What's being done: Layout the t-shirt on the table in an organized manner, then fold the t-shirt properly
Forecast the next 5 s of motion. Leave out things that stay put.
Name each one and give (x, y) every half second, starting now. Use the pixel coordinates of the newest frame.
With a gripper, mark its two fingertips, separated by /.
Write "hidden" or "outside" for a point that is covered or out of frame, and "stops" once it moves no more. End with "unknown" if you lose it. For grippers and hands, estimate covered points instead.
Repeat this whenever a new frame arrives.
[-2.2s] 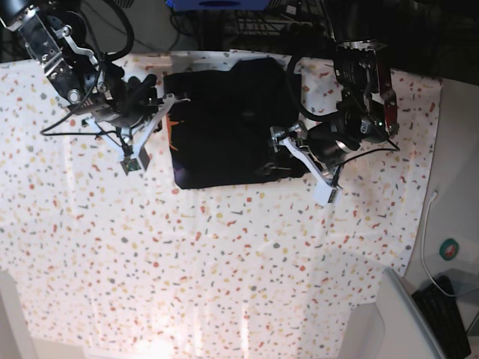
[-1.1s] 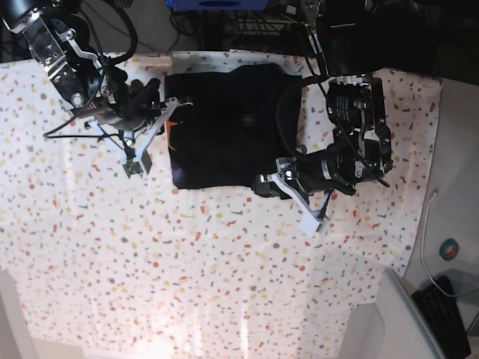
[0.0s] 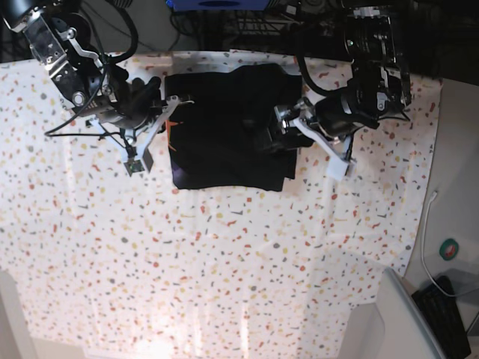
black t-shirt: (233, 127) (233, 127) (233, 127) (233, 127) (240, 131) (232, 133) (214, 133) (210, 134) (210, 132) (210, 128) (210, 128)
robot's left gripper: (294, 148)/(261, 151) (305, 123)/(274, 130) (294, 128)/(262, 132) (280, 127)/(247, 128) (260, 124)/(256, 124) (275, 169)/(272, 165) (210, 173)/(210, 168) (209, 170)/(209, 165) (214, 189)/(214, 154) (289, 229)/(272, 202) (354, 133)/(354, 133)
robot's right gripper: (161, 134)/(161, 134) (167, 134)/(167, 134) (166, 134)/(166, 134) (164, 131)/(164, 131) (161, 137)/(161, 137) (118, 166)/(118, 166) (105, 159)/(104, 159) (109, 153)/(109, 153) (109, 154)/(109, 154) (109, 154)/(109, 154) (145, 164)/(145, 164)

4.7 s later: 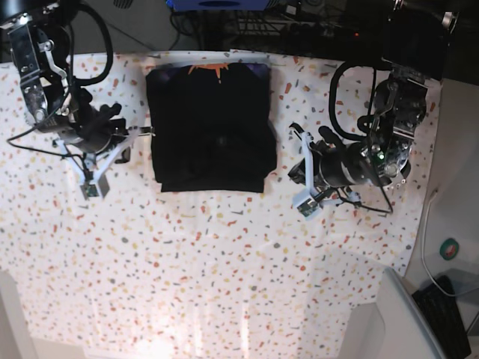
robot's left gripper: (295, 178)/(295, 178) (398, 118)/(398, 118) (401, 118)/(377, 112) (401, 108)/(377, 102) (400, 110)/(376, 103) (401, 111)/(376, 105) (401, 111)/(376, 105) (371, 127)/(356, 122) (243, 111)/(243, 111) (257, 111)/(257, 111) (320, 30)/(320, 29)
robot's right gripper: (124, 163)/(124, 163) (183, 162)/(169, 167) (265, 178)/(242, 196) (283, 171)/(262, 187) (265, 173)/(258, 179) (279, 179)/(279, 180) (251, 195)/(250, 195) (199, 203)/(185, 208) (166, 112)/(166, 112) (162, 94)/(162, 94) (98, 8)/(98, 8)

